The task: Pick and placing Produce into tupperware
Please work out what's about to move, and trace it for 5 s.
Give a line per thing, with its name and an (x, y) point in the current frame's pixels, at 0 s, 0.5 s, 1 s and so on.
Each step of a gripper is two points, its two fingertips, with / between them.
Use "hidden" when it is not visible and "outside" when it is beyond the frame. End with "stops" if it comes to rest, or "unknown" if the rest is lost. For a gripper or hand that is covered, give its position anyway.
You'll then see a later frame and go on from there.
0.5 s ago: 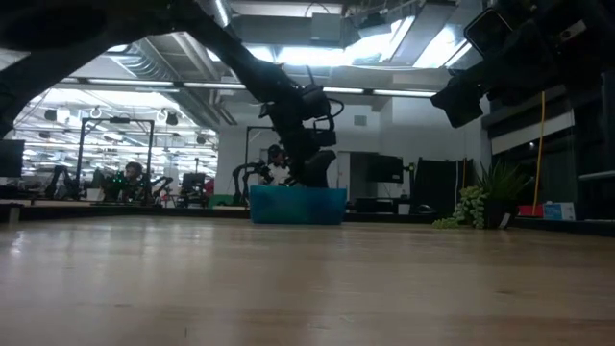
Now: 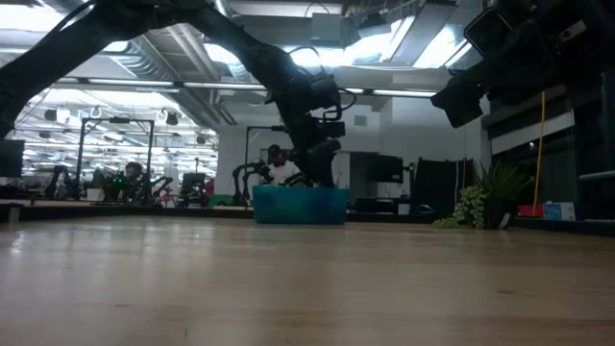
robot's left gripper: (322, 187)/(330, 189) (316, 187)/(322, 190) (304, 186)/(313, 193) (319, 156)/(328, 159) (307, 121)/(312, 114) (219, 52)/(211, 31) (167, 44)/(144, 16) (166, 71)/(141, 46) (169, 92)/(152, 75) (174, 100)/(166, 87) (176, 131)/(171, 121)
robot's right gripper: (466, 77)/(432, 101) (466, 77)/(432, 101) (466, 77)/(432, 101) (464, 77)/(431, 101) (466, 70)/(431, 93) (526, 10)/(479, 39) outside/(549, 6) (594, 4)/(530, 33) (553, 46)/(506, 66) (514, 70)/(485, 82) (496, 98)/(474, 109)

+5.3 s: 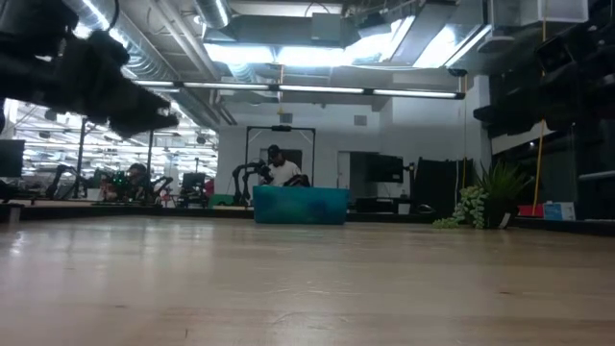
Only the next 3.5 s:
robot's left gripper: (178, 129)/(170, 113) (179, 111)/(166, 94) (171, 92)/(156, 74) (172, 102)/(158, 85) stops

